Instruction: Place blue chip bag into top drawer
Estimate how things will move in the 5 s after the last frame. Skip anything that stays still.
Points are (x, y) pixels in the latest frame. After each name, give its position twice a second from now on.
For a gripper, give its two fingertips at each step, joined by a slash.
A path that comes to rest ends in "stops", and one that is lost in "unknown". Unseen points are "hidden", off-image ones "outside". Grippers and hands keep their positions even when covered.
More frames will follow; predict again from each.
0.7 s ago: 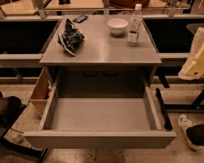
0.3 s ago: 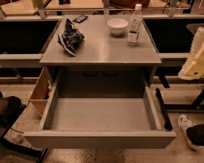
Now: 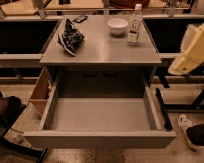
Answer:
robot gripper with yellow fingers: (172, 72)/(182, 50) (126, 44)/(132, 25) (101, 25)/(104, 10) (91, 16)/(93, 4) (88, 18)/(90, 6) (78, 25)/(81, 11) (71, 34)/(74, 18) (66, 45)/(69, 26) (62, 53)/(64, 27) (62, 47)/(63, 36) (61, 43)/(62, 38)

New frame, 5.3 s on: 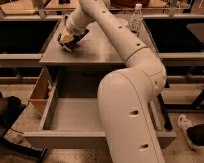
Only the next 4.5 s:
blue chip bag: (72, 34) (72, 21) (73, 8) (71, 38) (90, 81) (93, 89) (95, 90) (93, 95) (87, 108) (88, 107)
robot gripper with yellow fingers: (61, 41)/(62, 38) (61, 26)/(62, 23) (61, 12)/(62, 8) (60, 44)/(61, 39) (82, 90)/(83, 85) (87, 96)/(87, 92) (89, 96)/(89, 92) (89, 99)/(89, 90) (90, 106)/(89, 84) (102, 108)/(97, 72)

